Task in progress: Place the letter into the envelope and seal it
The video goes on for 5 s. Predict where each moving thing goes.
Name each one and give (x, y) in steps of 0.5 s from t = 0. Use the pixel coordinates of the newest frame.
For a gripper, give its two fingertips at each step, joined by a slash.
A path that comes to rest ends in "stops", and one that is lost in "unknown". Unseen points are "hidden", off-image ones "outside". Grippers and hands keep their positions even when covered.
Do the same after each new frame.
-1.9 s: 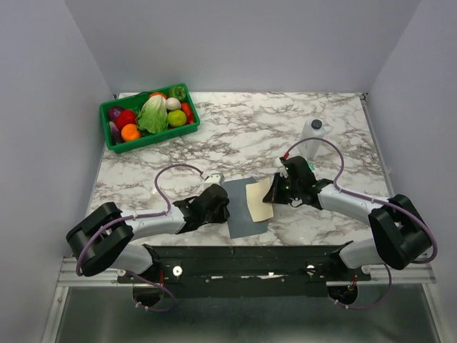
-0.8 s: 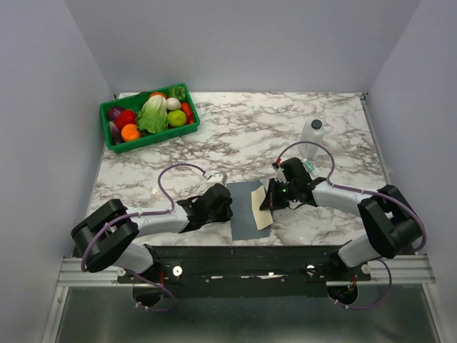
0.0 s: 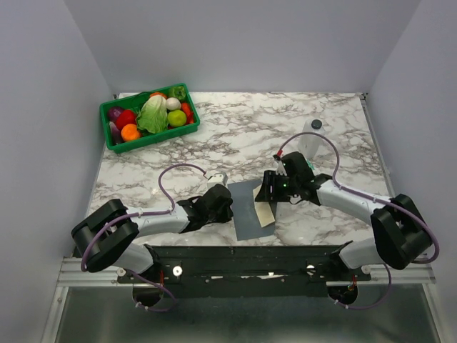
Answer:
robot's left gripper: (231, 214)/(232, 214) (231, 214)/(232, 214) (231, 214)/(232, 214) (233, 214)/(235, 214) (234, 215)/(236, 215) (236, 216)/(238, 216) (227, 216)/(234, 217) (217, 214)/(230, 215) stops
robot's right gripper: (256, 199)/(267, 200) (263, 200)/(272, 200) (263, 204)/(271, 204) (260, 203)/(267, 203) (257, 205)/(264, 205) (254, 206)/(261, 206) (259, 200)/(270, 199) (297, 172)/(310, 175) (311, 166)/(325, 173) (307, 157)/(321, 163) (305, 163)/(317, 168)

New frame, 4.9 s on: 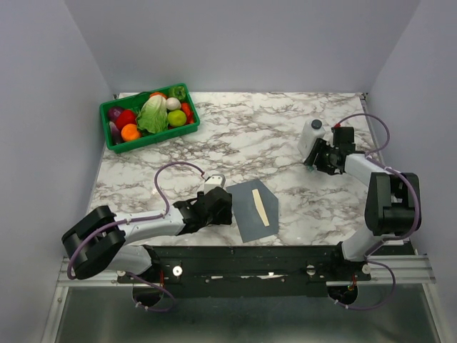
green and white glue stick: (309, 166) (309, 166) (309, 166) (311, 175) (300, 196) (294, 199) (288, 188) (287, 194) (288, 194) (285, 183) (279, 173)
robot's left gripper: (214, 213)/(231, 215) (216, 212)/(233, 213) (217, 211)/(234, 212) (218, 211)/(235, 212) (218, 211)/(235, 212) (217, 212)/(234, 213) (214, 214)/(231, 215) (213, 215)/(230, 215) (213, 215)/(230, 215) (212, 215)/(230, 215) (220, 189)/(241, 193)
robot's right gripper: (305, 163)/(317, 168) (306, 166)/(314, 170) (305, 170)/(312, 173) (307, 180)/(311, 182) (298, 199)/(301, 201) (293, 201)/(297, 202) (286, 193)/(290, 193) (284, 200)/(294, 200) (283, 199)/(291, 198) (286, 196)/(286, 196) (280, 167)/(280, 167)

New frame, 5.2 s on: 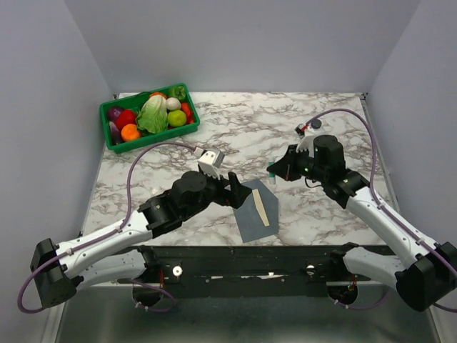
green and white glue stick: (271, 171) (265, 174) (263, 177) (263, 177) (264, 177) (268, 175) (285, 146) (293, 150) (293, 169) (294, 175) (295, 177)
robot's left gripper: (231, 182)/(250, 189) (242, 181)/(262, 190) (253, 176)/(270, 183) (261, 182)/(270, 186) (263, 184)/(267, 185) (266, 183)/(270, 185) (268, 219)/(271, 222) (217, 201)/(222, 202) (209, 194)/(213, 195) (208, 192)/(214, 193) (196, 189)/(220, 190)
robot's right gripper: (270, 168)/(270, 168) (263, 169)/(263, 169) (262, 173)/(262, 173) (261, 173)/(261, 173) (262, 173)/(262, 173) (266, 172)/(266, 172) (288, 134)/(288, 134) (293, 143)/(293, 143) (293, 168)/(293, 168) (293, 171)/(293, 171) (294, 175)/(294, 175)

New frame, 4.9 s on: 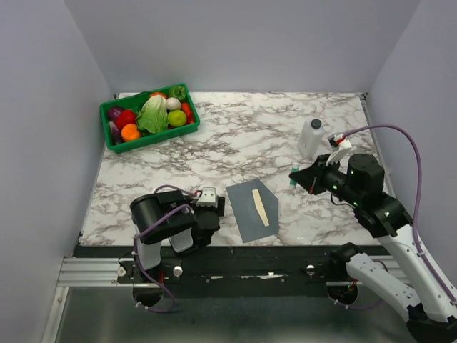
green and white glue stick: (294, 177) (296, 178) (286, 185) (283, 187) (283, 188) (283, 189) (283, 190) (283, 192) (284, 201) (287, 189) (288, 189)
robot's left gripper: (195, 194)/(217, 194) (195, 157)/(219, 149) (236, 171)/(257, 179) (267, 172)/(288, 180) (267, 171)/(285, 177) (272, 170)/(288, 175) (279, 173)/(289, 176) (286, 177)/(289, 179) (281, 177)/(290, 195) (264, 147)/(284, 153) (274, 165)/(293, 174)
robot's right gripper: (293, 174)/(293, 174) (296, 176)/(296, 176) (283, 184)/(283, 184) (282, 185)/(282, 185) (281, 186)/(281, 186) (281, 187)/(281, 187) (282, 187)/(282, 187) (281, 189)/(281, 189) (281, 198)/(281, 198) (286, 185)/(286, 185) (287, 184)/(287, 184)

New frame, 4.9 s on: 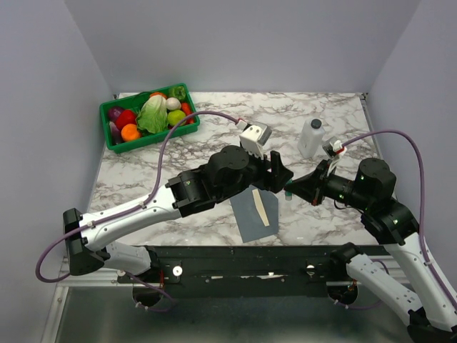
green and white glue stick: (288, 189) (288, 189) (288, 189) (286, 203) (288, 190) (289, 182) (289, 182) (288, 190) (288, 204) (288, 194) (298, 192)
robot's left gripper: (274, 164)/(292, 173) (282, 167)/(298, 175) (291, 172)/(294, 173) (294, 190)/(294, 190) (274, 161)/(290, 177) (275, 157)/(298, 168) (282, 164)/(294, 169) (293, 173)/(293, 173) (288, 184)/(291, 201) (272, 162)/(279, 183) (254, 160)/(264, 177)
robot's right gripper: (287, 184)/(287, 184) (287, 184)/(287, 184) (287, 184)/(287, 184) (284, 200)/(284, 200) (287, 184)/(287, 184) (289, 178)/(289, 178) (289, 178)/(289, 178) (288, 181)/(288, 181) (287, 203)/(287, 203) (286, 194)/(286, 194) (297, 190)/(297, 190)

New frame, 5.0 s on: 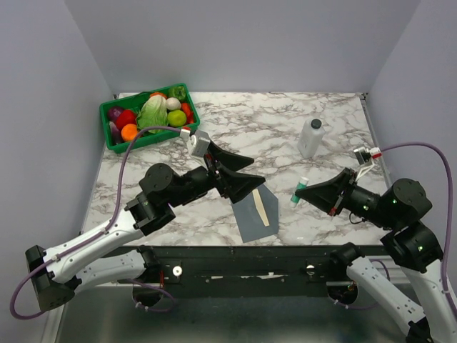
robot's left gripper: (254, 160)/(264, 177) (259, 157)/(270, 169) (283, 154)/(298, 163) (291, 160)/(306, 170) (299, 167)/(307, 173) (306, 172)/(306, 172) (304, 169)/(304, 169) (305, 168)/(305, 168) (304, 170)/(304, 170) stops
robot's right gripper: (297, 190)/(297, 190) (298, 189)/(298, 189) (296, 182)/(296, 182) (296, 183)/(296, 183) (296, 183)/(296, 183) (295, 185)/(298, 182) (294, 185)/(298, 181) (293, 184)/(296, 182) stops

